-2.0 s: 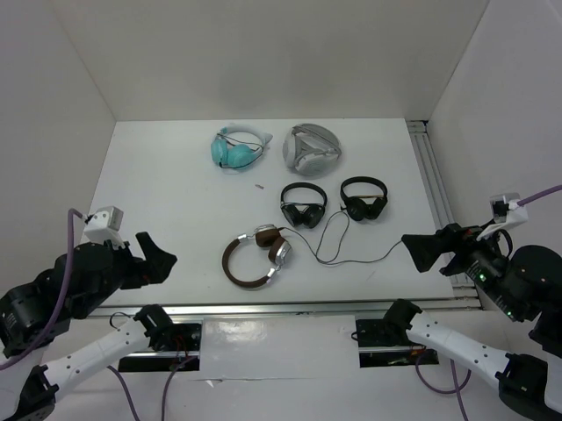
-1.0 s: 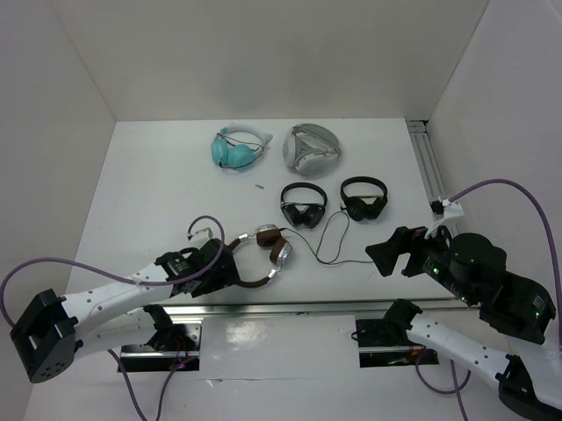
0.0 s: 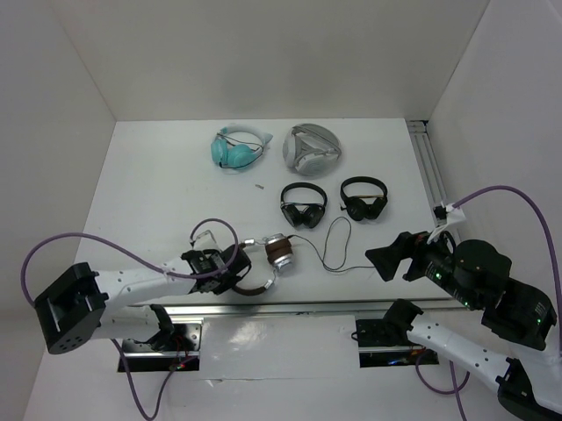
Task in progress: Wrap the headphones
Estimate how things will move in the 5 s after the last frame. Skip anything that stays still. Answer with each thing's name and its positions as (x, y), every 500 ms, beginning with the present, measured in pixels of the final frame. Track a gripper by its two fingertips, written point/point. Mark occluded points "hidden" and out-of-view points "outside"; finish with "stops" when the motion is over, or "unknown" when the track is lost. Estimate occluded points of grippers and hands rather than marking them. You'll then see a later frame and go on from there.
brown and silver headphones with cable: (261, 263) (242, 205) (226, 157) (219, 144) (217, 152) (221, 155) (223, 156) (223, 156) (226, 161) (241, 216) (275, 270)
robot's left gripper: (230, 281)/(230, 281) (216, 259)/(217, 259) (167, 143)/(168, 143) (167, 144)/(167, 144) (168, 149)/(168, 149) (173, 153)/(174, 152) (175, 154)/(175, 154) (175, 154)/(175, 154) (177, 155)/(178, 155) (200, 206)/(200, 206) (251, 240)/(251, 240)
robot's right gripper: (364, 248)/(393, 241) (366, 244)/(392, 232) (326, 234)/(351, 216) (294, 227)/(316, 206) (286, 228)/(304, 208) (291, 227)/(308, 208) (285, 235)/(299, 216) (282, 232)/(293, 217) (284, 220)/(284, 220) (337, 182)/(337, 182) (317, 210)/(317, 210)

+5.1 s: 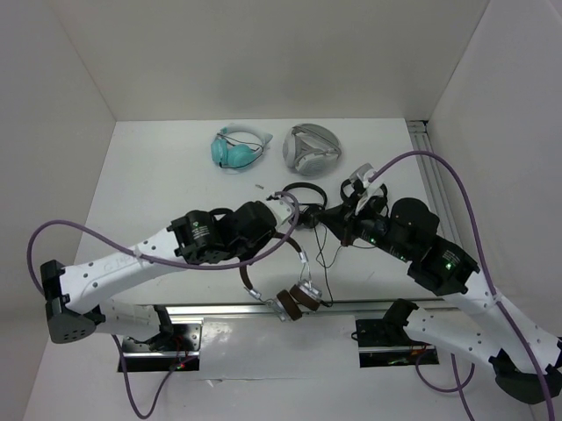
brown and silver headphones with cable: (279, 275) (294, 284) (292, 282) (282, 261) (276, 230) (261, 193) (230, 162) (215, 176) (227, 211) (251, 256) (244, 243)
robot's left gripper: (254, 243)/(254, 243) (273, 246)/(273, 246) (269, 238)/(269, 239) (256, 226)/(257, 226) (258, 212)/(258, 213) (214, 185)/(215, 185) (173, 166)/(174, 165) (169, 184)/(170, 184) (183, 216)/(183, 216) (218, 241)/(218, 241) (208, 232)/(208, 232)
robot's right gripper: (316, 212)/(316, 212) (310, 228)/(310, 228) (307, 229)/(307, 229) (293, 231)/(294, 230) (273, 254)/(280, 242) (261, 284)/(263, 279) (257, 307)/(257, 307) (228, 322)/(228, 322) (241, 290)/(241, 290) (274, 256)/(274, 256) (259, 264)/(259, 264)

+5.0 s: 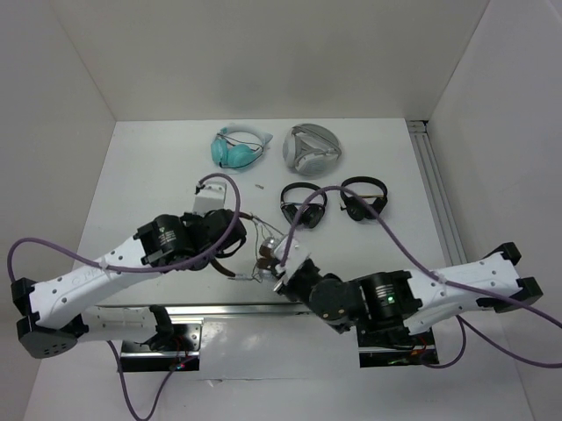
brown and silver headphones with cable: (247, 247) (223, 207) (229, 222) (256, 264) (276, 283) (280, 285) (277, 292) (252, 291) (243, 289) (236, 292) (238, 283)
robot's left gripper: (208, 237)/(209, 237) (181, 212)/(182, 212) (190, 230)/(190, 230) (217, 255)/(218, 255) (239, 273)/(240, 273) (251, 264)/(252, 264) (243, 271)/(243, 271) (214, 276)/(214, 276) (199, 280)/(200, 280) stops
robot's right gripper: (266, 257)/(266, 257) (237, 285)/(237, 285) (226, 288)/(226, 288) (251, 251)/(251, 251) (279, 226)/(279, 226) (305, 194)/(305, 194) (269, 209)/(269, 209) (254, 215)/(254, 215) (257, 222)/(257, 222) (258, 208)/(258, 208) (267, 199)/(267, 199)

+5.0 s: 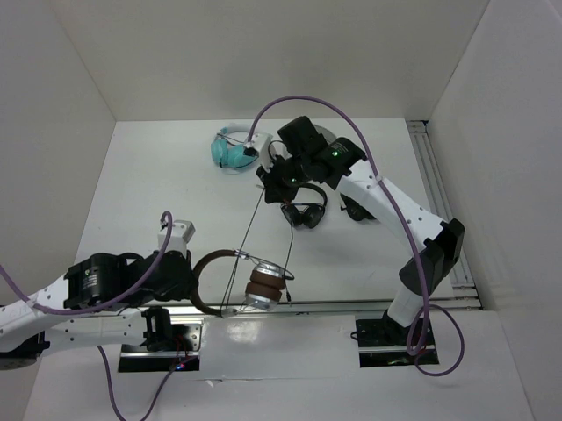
brown and silver headphones with cable: (238, 283) (246, 270) (243, 269) (225, 264) (224, 268) (237, 283) (242, 281) (236, 265) (221, 236) (211, 201) (217, 200)
robot's left gripper: (197, 282)/(198, 282) (203, 275)/(204, 275) (202, 268)/(203, 269) (178, 262)/(179, 262) (184, 265)/(185, 265) (199, 272)/(200, 272) (207, 263)/(208, 263) (197, 246)/(197, 246) (178, 234)/(179, 234) (165, 210)/(166, 210) (177, 209)/(178, 209)
robot's right gripper: (267, 199)/(267, 199) (281, 173)/(281, 173) (275, 165)/(275, 165) (284, 180)/(284, 180) (281, 185)/(281, 185) (273, 180)/(273, 180) (264, 194)/(264, 194) (257, 230)/(257, 230) (234, 255)/(234, 255) (241, 292)/(241, 292) (221, 310)/(221, 310)

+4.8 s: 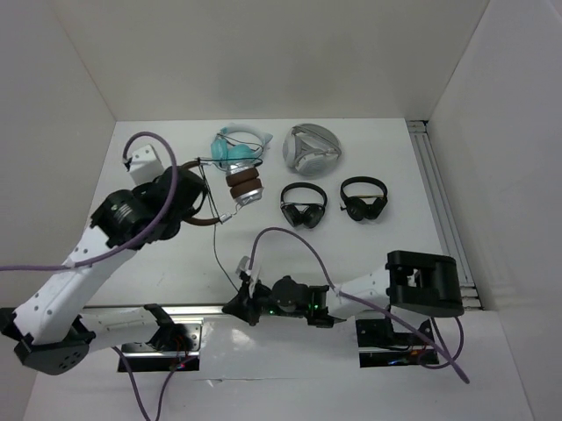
brown and silver headphones with cable: (216, 190) (221, 222) (245, 261) (262, 285) (263, 284) (253, 278) (250, 271) (246, 261) (242, 249) (242, 240) (243, 231)
robot's left gripper: (174, 203)/(175, 203) (179, 227)/(180, 227) (220, 243)/(221, 243) (227, 259)/(228, 260) (237, 261)/(237, 261) (214, 252)/(215, 253) (212, 251)/(213, 252) (206, 246)/(207, 246) (200, 239)/(200, 239) (200, 250)/(201, 250) (208, 235)/(209, 235)
robot's right gripper: (223, 307)/(223, 307) (231, 295)/(231, 295) (255, 265)/(255, 265) (285, 242)/(285, 242) (296, 224)/(296, 224) (275, 229)/(277, 227) (271, 236)/(272, 236) (272, 242)/(281, 230) (295, 232)/(319, 221) (322, 226)/(353, 227) (335, 220)/(365, 223)

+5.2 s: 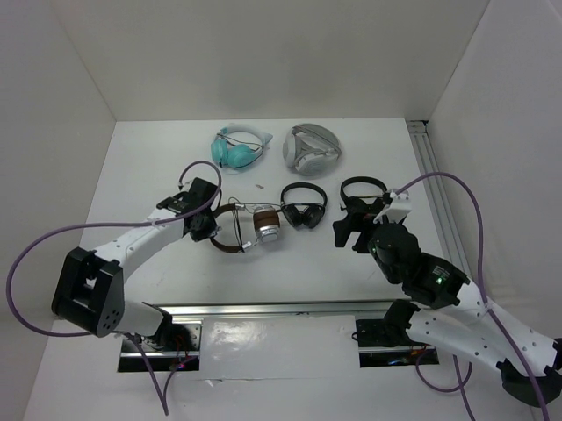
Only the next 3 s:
robot's left gripper: (210, 234)/(211, 234) (209, 234)/(209, 234) (209, 238)/(210, 238) (209, 230)/(210, 229) (195, 235)/(214, 224) (176, 218)/(203, 201) (148, 247)/(179, 240)
robot's right gripper: (333, 222)/(364, 224) (330, 224)/(361, 225) (330, 225)/(361, 226) (326, 230)/(357, 229) (324, 233)/(354, 231) (331, 219)/(362, 216) (376, 230)/(405, 224)

